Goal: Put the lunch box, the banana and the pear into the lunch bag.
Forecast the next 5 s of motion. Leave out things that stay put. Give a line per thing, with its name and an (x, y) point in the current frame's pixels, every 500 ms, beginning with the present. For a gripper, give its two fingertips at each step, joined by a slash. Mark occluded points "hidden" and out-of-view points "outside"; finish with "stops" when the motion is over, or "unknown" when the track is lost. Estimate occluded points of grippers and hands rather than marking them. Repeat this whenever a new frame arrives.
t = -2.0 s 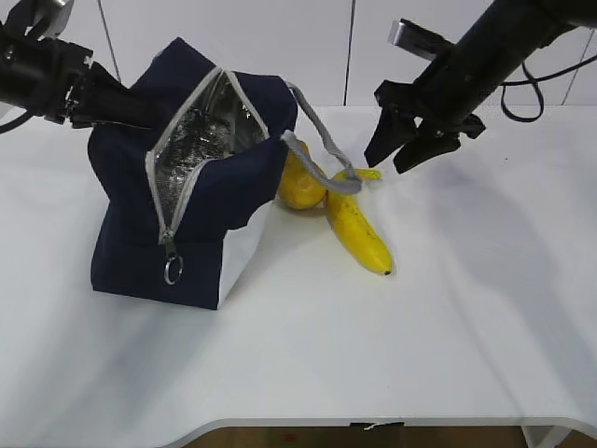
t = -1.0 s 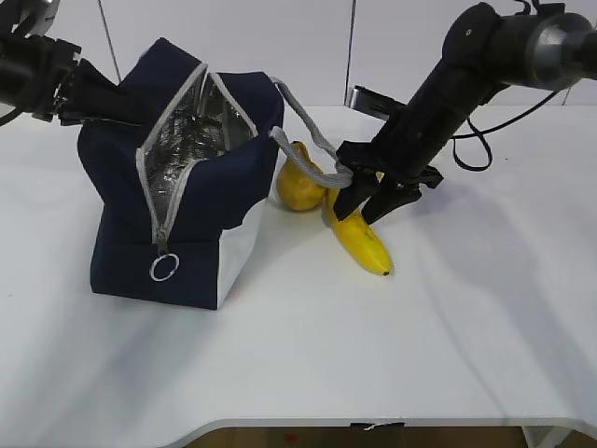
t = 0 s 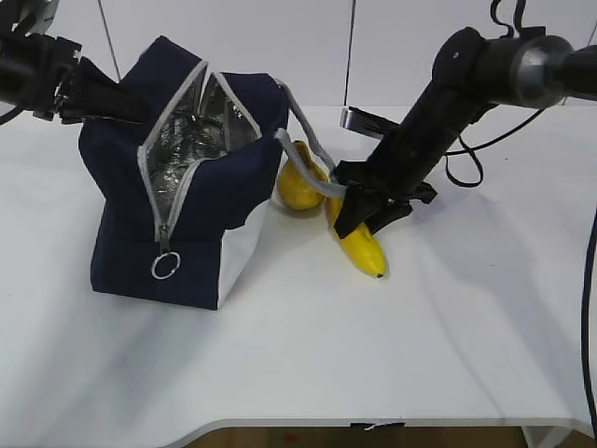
navy lunch bag: (183, 180) (182, 180) (183, 180) (184, 179) (185, 179) (185, 179) (185, 179) (190, 178) stops
yellow banana: (353, 227) (396, 154) (332, 68) (220, 81) (189, 85) (174, 79) (180, 78) (192, 100) (204, 122) (206, 141) (195, 144)
robot's left gripper: (142, 116)/(142, 116) (142, 115)/(142, 115) (143, 113)/(143, 113) (145, 108)/(145, 108) (146, 104)/(146, 104) (146, 104)/(146, 103) (146, 103)/(146, 103) (147, 100)/(147, 100) stops
robot's right gripper: (351, 225)/(366, 228) (401, 164)/(416, 168) (340, 65)/(354, 75) (222, 82)/(240, 90) (198, 87)/(216, 96) (180, 76)/(197, 87) (184, 74)/(201, 83) (195, 120)/(211, 126) (217, 149)/(233, 151) (219, 161)/(235, 163) (205, 160)/(222, 164)

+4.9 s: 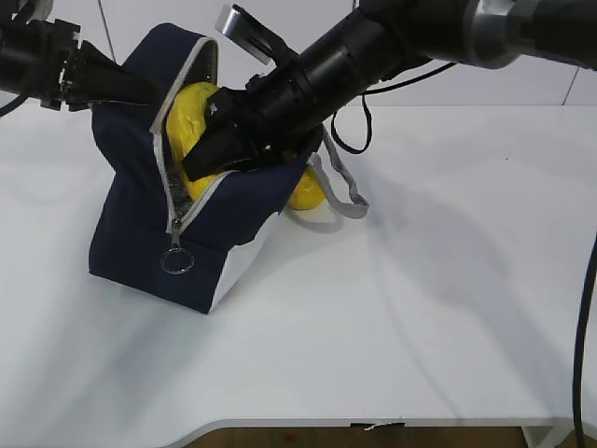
navy lunch bag: (191, 177) (191, 177) (186, 177) (182, 176) (174, 173) (169, 172) (167, 172) stops
yellow banana: (195, 145) (193, 143) (181, 161) (170, 179) (160, 186) (156, 185) stops
robot's left gripper: (148, 98)/(148, 97) (148, 98)/(148, 97) (148, 98)/(148, 98) (146, 104)/(146, 103) (122, 91)/(122, 90) (116, 87)/(116, 87) (114, 90)/(114, 90) (113, 92)/(113, 92) (112, 93)/(112, 93) (107, 87)/(107, 87) (107, 87)/(107, 87)
robot's right gripper: (206, 160)/(223, 164) (199, 157)/(223, 164) (204, 146)/(232, 155) (269, 47)/(296, 60) (359, 77)/(386, 82) (385, 59)/(408, 66) (359, 99)/(376, 107) (360, 107)/(374, 112) (347, 119)/(359, 122) (341, 142)/(350, 140) (336, 151)/(344, 140)

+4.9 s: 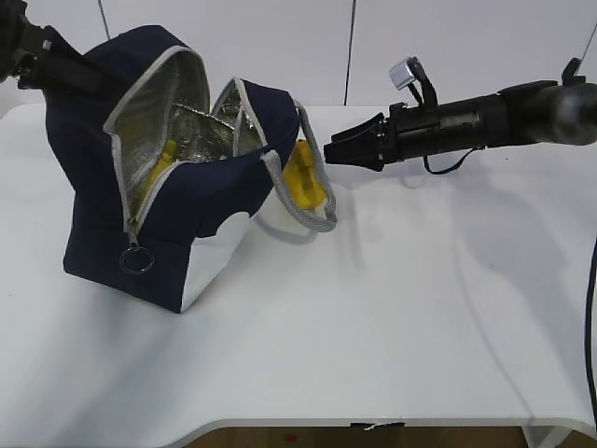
yellow pear: (302, 179) (302, 179) (302, 179) (302, 180) (305, 177) (316, 167) (326, 157) (334, 139) (330, 88) (284, 70) (218, 97)
robot's right gripper: (338, 152)/(345, 142) (331, 150)/(342, 139) (311, 151)/(322, 140) (298, 154)/(309, 142) (303, 157)/(311, 148) (305, 154)/(311, 148) (317, 150)/(323, 145) (337, 116)/(344, 111) (343, 56)/(350, 50) (301, 26)/(307, 22) (211, 52)/(218, 46)

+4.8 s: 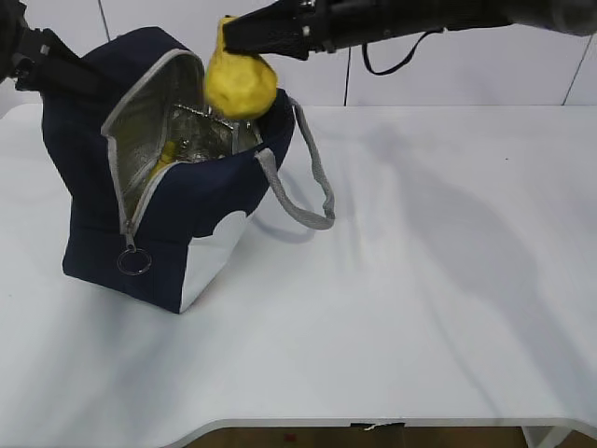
navy lunch bag: (162, 171) (162, 171) (163, 171) (164, 171) (165, 171) (166, 170) (166, 170) (167, 170) (169, 170) (180, 173) (227, 185)
yellow banana: (156, 183) (156, 183) (156, 183) (153, 183) (153, 182) (154, 182) (154, 182) (155, 181) (156, 181) (166, 183) (213, 189)
yellow pear: (240, 77) (196, 117) (202, 140) hidden hidden hidden hidden hidden hidden hidden hidden
robot's left gripper: (105, 90)/(105, 90) (105, 90)/(105, 90) (106, 88)/(106, 88) (107, 86)/(107, 86) (107, 85)/(107, 85) (108, 83)/(108, 83) (108, 83)/(108, 83) (109, 81)/(109, 81) (109, 80)/(109, 80) (136, 89)/(136, 89) (202, 116)/(202, 116)
robot's right gripper: (251, 36)/(258, 31) (199, 72)/(206, 66) (204, 90)/(214, 86) (187, 61)/(202, 66) (242, 66)/(261, 78) (310, 79)/(332, 91) (323, 83)/(347, 99) (301, 102)/(328, 119) (303, 143)/(331, 159) (302, 158)/(307, 160) (329, 138)/(329, 138)

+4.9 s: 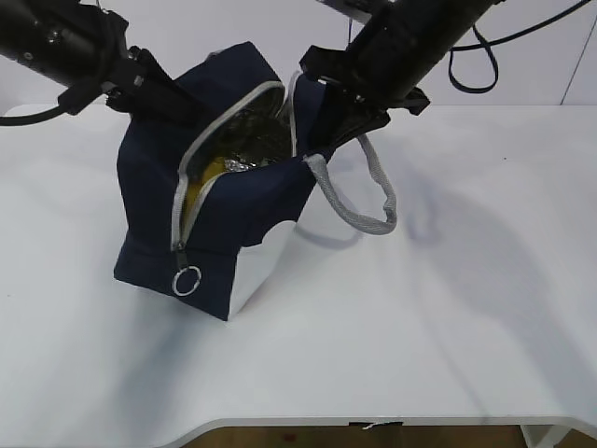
navy lunch bag: (217, 184) (279, 191) (313, 193) (347, 194) (360, 194) (361, 195) (363, 199) (377, 198) stops
yellow banana: (202, 189) (268, 190) (300, 193) (331, 195) (343, 196) (344, 196) (339, 196) hidden hidden hidden hidden
robot's left gripper: (194, 113)/(194, 113) (255, 131)/(255, 132) (313, 140)/(313, 140) (330, 140)/(331, 140) (336, 135)/(336, 135) (337, 135)/(337, 135) (324, 133)/(330, 136) (316, 121)/(337, 127) (304, 55)/(329, 62) outside outside
robot's right gripper: (324, 142)/(325, 142) (365, 111)/(365, 111) (414, 119)/(415, 119) (437, 123)/(437, 123) (442, 123)/(443, 123) (442, 123)/(444, 123) (434, 121)/(451, 117) (426, 104)/(468, 94) (413, 101)/(458, 92) (445, 11)/(490, 3) outside

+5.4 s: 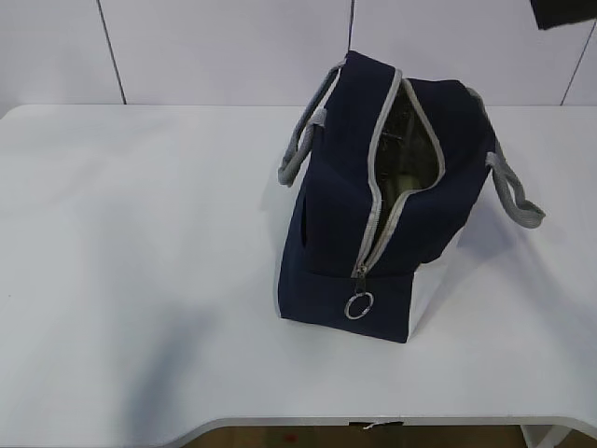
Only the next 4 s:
robot's right gripper: (537, 4)/outside (527, 138)/(569, 116) (438, 224)/(464, 190) (402, 302)/(421, 268) (375, 320)/(391, 290) (366, 327)/(381, 300) (368, 314)/(385, 290) (364, 304)/(382, 282) (351, 321)/(368, 299)

